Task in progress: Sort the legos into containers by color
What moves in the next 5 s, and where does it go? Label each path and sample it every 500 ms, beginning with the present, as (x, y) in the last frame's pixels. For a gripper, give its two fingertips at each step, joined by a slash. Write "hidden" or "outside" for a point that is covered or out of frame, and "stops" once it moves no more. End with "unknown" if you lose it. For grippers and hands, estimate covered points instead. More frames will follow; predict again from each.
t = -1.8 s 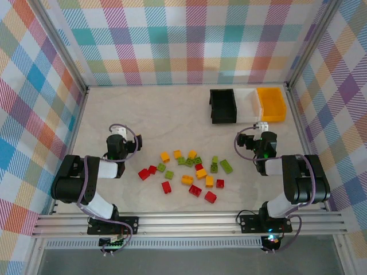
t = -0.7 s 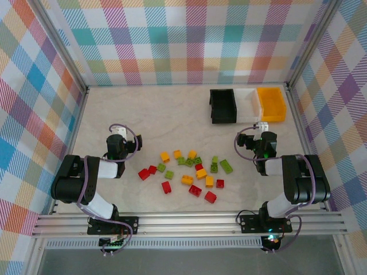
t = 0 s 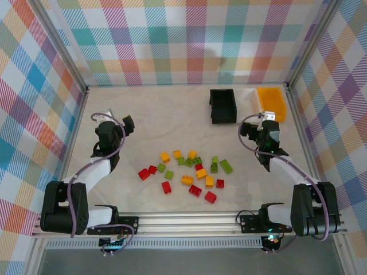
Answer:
black bin: (223, 106) (223, 106) (223, 106) (223, 106) (220, 105) (199, 112) (178, 120) (171, 123) (167, 124) (163, 125) (162, 125)
white bin: (247, 105) (247, 105) (247, 105) (247, 106) (245, 107) (223, 111) (204, 119) (197, 122) (193, 124) (189, 125) (188, 125)
yellow bin: (272, 104) (272, 104) (272, 104) (271, 105) (270, 109) (248, 110) (229, 118) (223, 122) (219, 123) (215, 125) (214, 125)
robot's left gripper: (106, 124)/(125, 117) (102, 125)/(114, 111) (117, 120)/(127, 107) (133, 129)/(144, 119) (135, 134)/(146, 124) (131, 134)/(143, 124) (119, 139)/(132, 127) (117, 140)/(130, 129) (116, 142)/(129, 131) (116, 143)/(129, 131) (127, 143)/(139, 133)
robot's right gripper: (247, 123)/(267, 125) (264, 117)/(279, 129) (234, 109)/(250, 117) (233, 109)/(243, 112) (230, 110)/(235, 110) (211, 115)/(214, 115) (187, 126)/(191, 126) (178, 128)/(182, 128) (174, 129)/(178, 129) (171, 128)/(180, 127) (180, 121)/(191, 121)

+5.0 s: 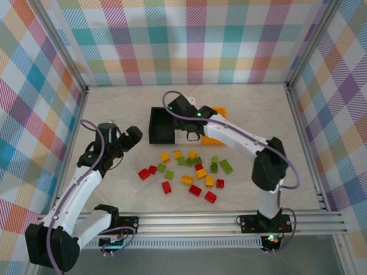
long green lego brick: (226, 166) (226, 166) (226, 166) (226, 166) (226, 166) hidden (211, 131) (208, 129) stops
green lego brick: (214, 168) (214, 168) (214, 168) (210, 167) (206, 166) stops
robot's left gripper: (126, 143)/(139, 133) (144, 145)/(158, 138) (146, 146)/(161, 140) (146, 149)/(160, 143) (145, 149)/(160, 143) (145, 149)/(160, 142) (142, 153)/(157, 146) (135, 158)/(150, 150) (133, 173)/(146, 166) (138, 175)/(149, 169) (139, 174)/(147, 169)
robot's right gripper: (179, 121)/(191, 121) (204, 150)/(224, 151) (220, 162)/(238, 163) (221, 168)/(235, 167) (222, 166)/(231, 166) (225, 161)/(231, 161) (211, 127)/(218, 126) (207, 122)/(220, 122) (202, 137)/(216, 136) stops

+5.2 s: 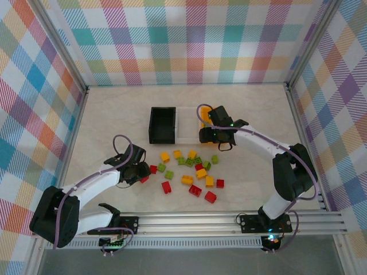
red lego brick: (143, 178) (143, 178) (146, 159) (154, 129) hidden (165, 124) stops
yellow lego brick: (187, 180) (187, 180) (187, 180) (187, 180) (187, 180) (187, 180) hidden hidden hidden hidden (185, 126)
robot's left gripper: (137, 176)/(146, 172) (137, 176)/(145, 172) (140, 155)/(147, 152) (152, 118)/(159, 115) (152, 121)/(162, 117) (149, 119)/(167, 111) (138, 148)/(156, 139) (134, 156)/(152, 147) (134, 156)/(152, 147) (135, 162)/(152, 152) (137, 163)/(153, 153)
robot's right gripper: (203, 137)/(217, 136) (203, 137)/(217, 136) (204, 137)/(218, 136) (205, 138)/(219, 137) (206, 138)/(221, 138) (199, 146)/(213, 144) (184, 183)/(195, 174) (184, 184)/(192, 177) (183, 176)/(188, 171) (182, 125)/(188, 123) (181, 126)/(192, 124)

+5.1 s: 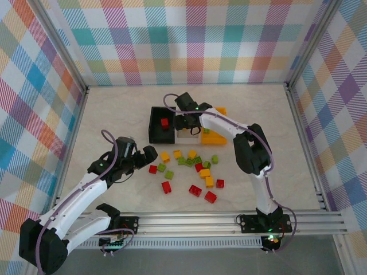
small red lego brick: (153, 170) hidden hidden hidden hidden hidden hidden (163, 127) (160, 131) stops
robot's left gripper: (137, 163)/(153, 153) (145, 164)/(161, 159) (144, 172)/(158, 169) (143, 174)/(156, 173) (145, 166)/(156, 165) (147, 163)/(153, 162) (153, 127)/(159, 125) (155, 121)/(164, 119) (156, 122)/(172, 118) (150, 156)/(165, 151) (148, 156)/(163, 151)
robot's right gripper: (180, 124)/(192, 122) (184, 129)/(198, 125) (191, 141)/(205, 139) (191, 139)/(206, 136) (191, 138)/(206, 136) (192, 138)/(206, 135) (194, 140)/(209, 138) (196, 142)/(211, 139) (201, 149)/(216, 147) (211, 155)/(221, 155) (212, 158)/(218, 158)

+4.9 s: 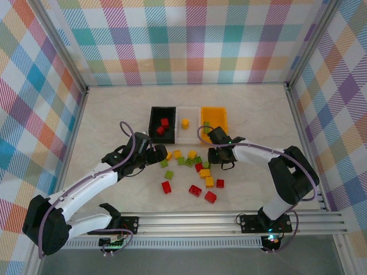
red lego brick: (166, 187) (166, 187) (166, 187) (166, 187) (166, 187) hidden hidden hidden (166, 130) stops
robot's left gripper: (148, 156)/(163, 151) (148, 157)/(163, 152) (146, 165)/(161, 159) (148, 167)/(164, 162) (161, 186)/(175, 187) (163, 186)/(170, 187) (154, 147)/(161, 145) (159, 121)/(165, 119) (157, 124)/(170, 120) (163, 133)/(181, 129) (139, 152)/(158, 146)
robot's right gripper: (212, 158)/(219, 158) (213, 145)/(218, 145) (210, 124)/(216, 124) (208, 121)/(221, 122) (212, 138)/(225, 139) (212, 137)/(226, 137) (213, 139)/(226, 139) (214, 139)/(227, 140) (214, 142)/(228, 142) (208, 164)/(222, 162) (189, 190)/(200, 182)

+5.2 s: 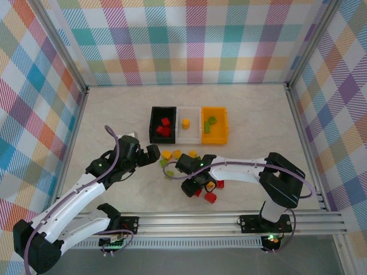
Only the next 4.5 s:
red lego brick: (195, 191) hidden hidden (160, 122) stops
green lego brick: (169, 175) (169, 175) (169, 175) (169, 175) (169, 175) (169, 175) hidden hidden hidden (213, 135)
robot's left gripper: (136, 156)/(155, 150) (134, 157)/(153, 150) (133, 162)/(152, 154) (135, 165)/(153, 158) (143, 167)/(160, 161) (162, 172)/(177, 173) (166, 172)/(173, 174) (191, 149)/(197, 150) (212, 120)/(218, 121) (207, 122)/(221, 124)
robot's right gripper: (189, 191)/(199, 182) (191, 192)/(196, 187) (167, 140)/(173, 137) (158, 121)/(166, 118) (159, 122)/(172, 118) (182, 140)/(196, 136) (192, 143)/(207, 140) (209, 147)/(224, 146) (217, 152)/(233, 152) (217, 152)/(233, 152)

